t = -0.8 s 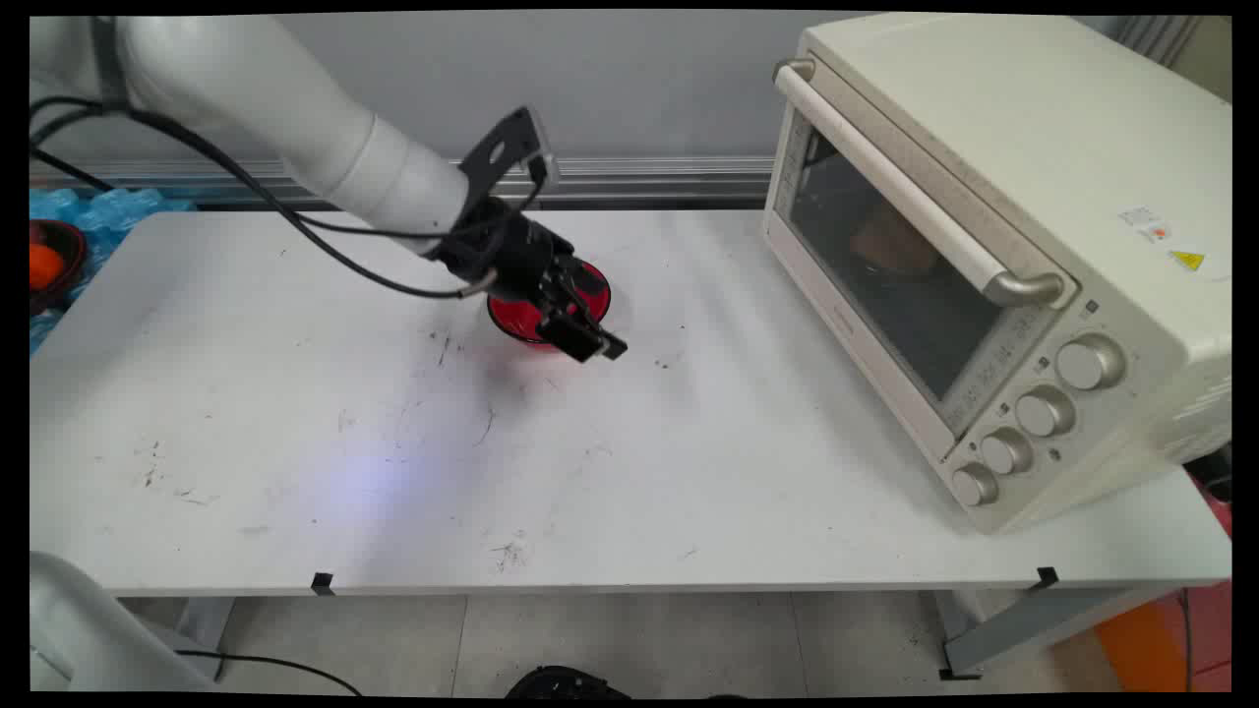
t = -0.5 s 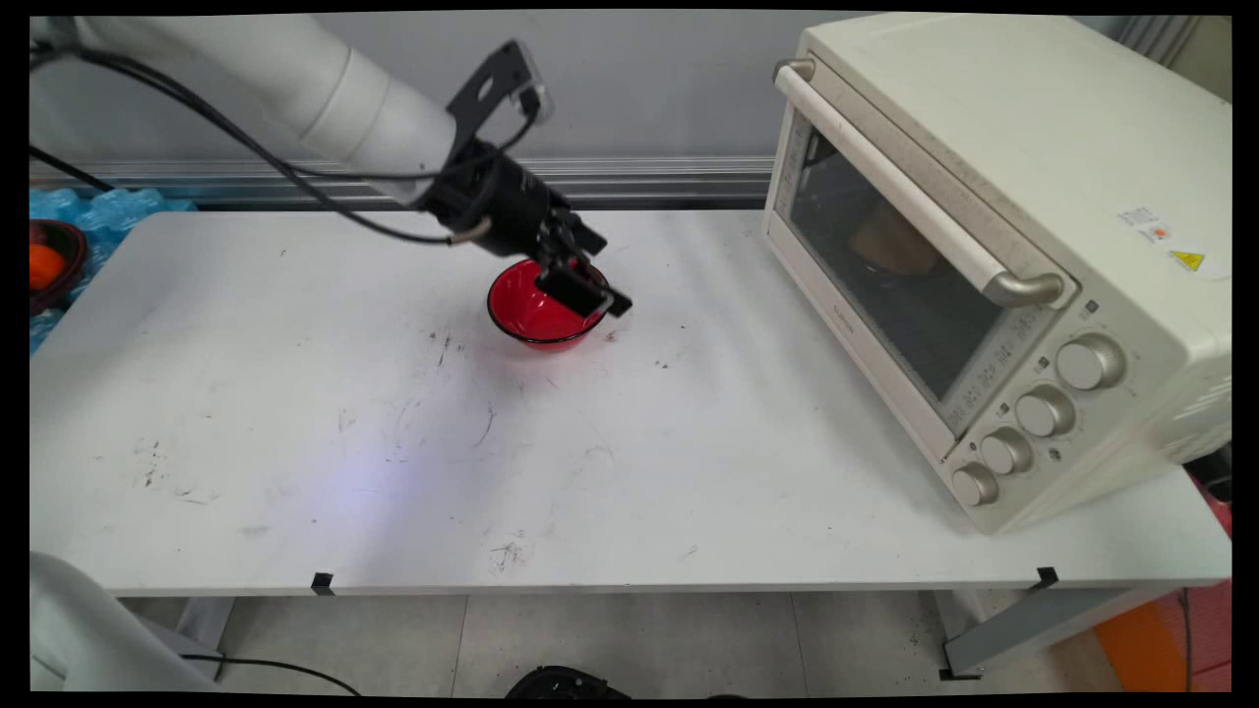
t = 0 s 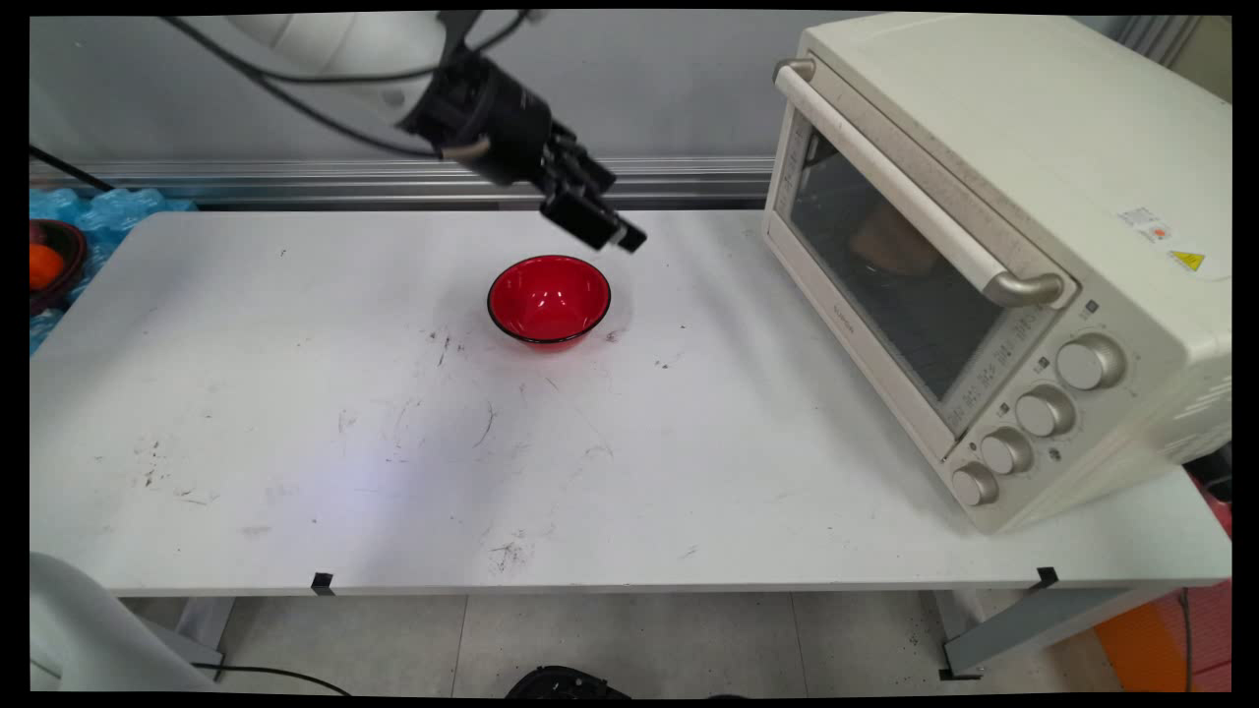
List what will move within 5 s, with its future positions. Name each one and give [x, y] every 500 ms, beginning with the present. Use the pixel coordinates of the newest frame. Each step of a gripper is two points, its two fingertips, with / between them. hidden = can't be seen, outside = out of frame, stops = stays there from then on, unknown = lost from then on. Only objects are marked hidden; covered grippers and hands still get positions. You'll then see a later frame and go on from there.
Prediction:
cream oven door with glass window: [905, 256] [905, 256] [905, 256] [905, 256] [905, 256] [905, 256] [905, 256] [905, 256] [901, 257] [888, 262] [873, 270]
robot gripper: [635, 242]/[606, 183] [672, 179]/[639, 122] [731, 137]/[693, 84] [791, 97]/[748, 47] [844, 79]/[800, 39] [886, 88]/[841, 56] [893, 103]/[864, 82] [885, 123]/[872, 109] [876, 147]/[864, 133] [856, 168]/[844, 155] [833, 191]/[822, 177]

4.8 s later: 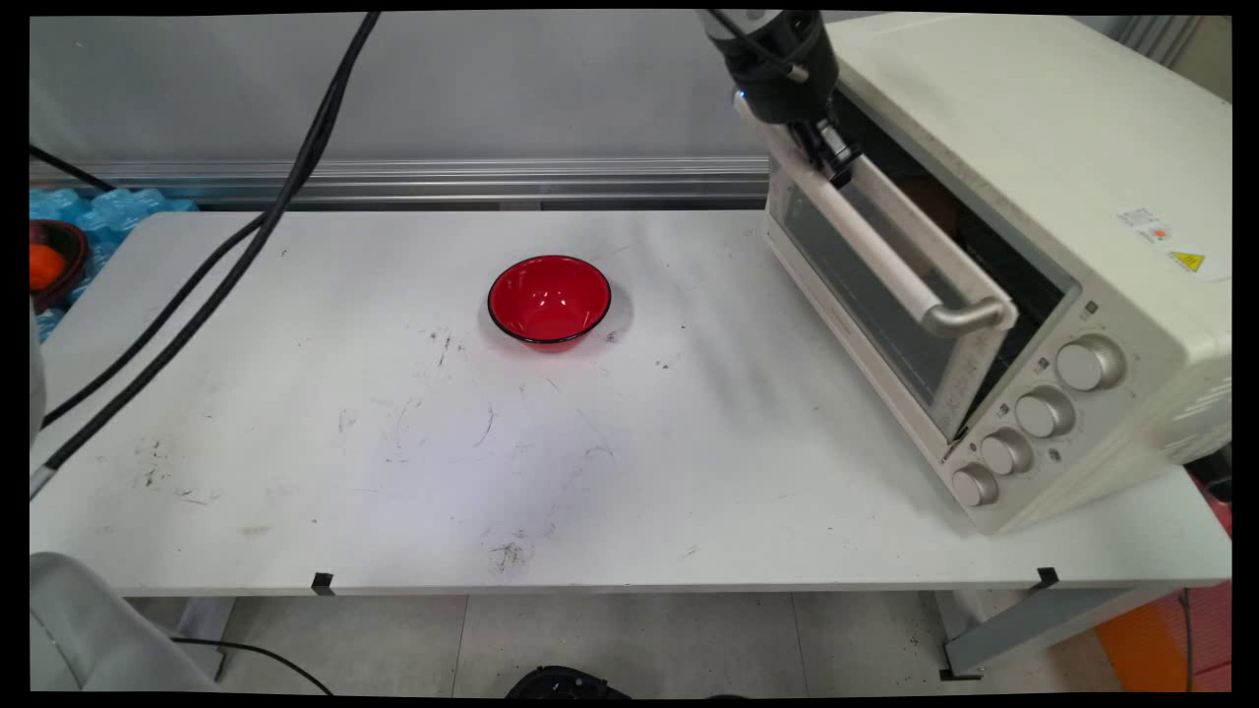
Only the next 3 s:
cream oven door with glass window: [879, 265] [862, 277] [846, 289] [829, 302] [813, 317] [798, 330] [781, 344]
robot gripper: [844, 181]/[832, 167] [817, 206]/[806, 192] [789, 232]/[779, 218] [758, 258]/[748, 244] [736, 280]/[726, 267] [715, 303]/[706, 290] [695, 327]/[685, 313]

